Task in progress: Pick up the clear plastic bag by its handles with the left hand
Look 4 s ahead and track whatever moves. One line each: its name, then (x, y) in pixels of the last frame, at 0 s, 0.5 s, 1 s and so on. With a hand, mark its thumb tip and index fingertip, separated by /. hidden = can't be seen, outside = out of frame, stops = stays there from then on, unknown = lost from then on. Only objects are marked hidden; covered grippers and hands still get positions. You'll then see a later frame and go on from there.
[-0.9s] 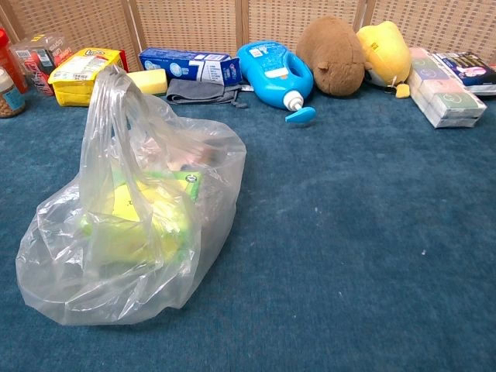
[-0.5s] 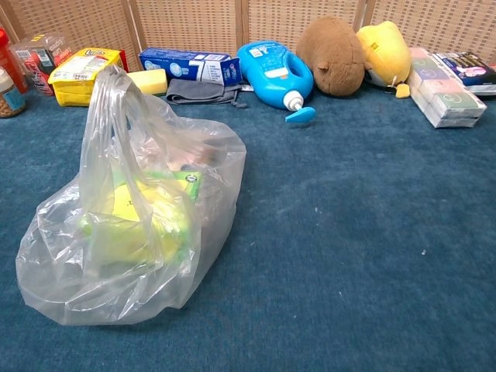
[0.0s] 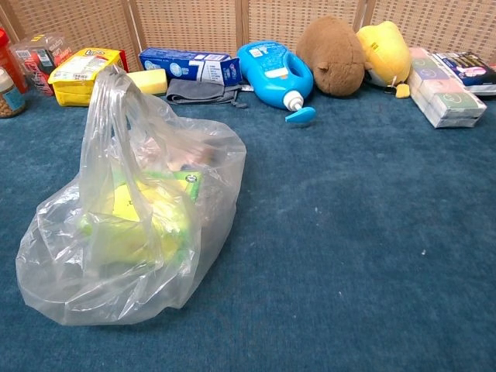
clear plastic bag with groceries: (132, 211) (132, 211) (132, 211) (132, 211) (133, 212) (133, 210) (129, 197) (125, 157) (124, 122)
left robot hand: outside outside (26, 157)/(77, 124) (92, 140)/(139, 126) (148, 126)/(191, 135) (158, 101)/(211, 123) (115, 17)/(217, 46) (93, 0)/(195, 6) outside

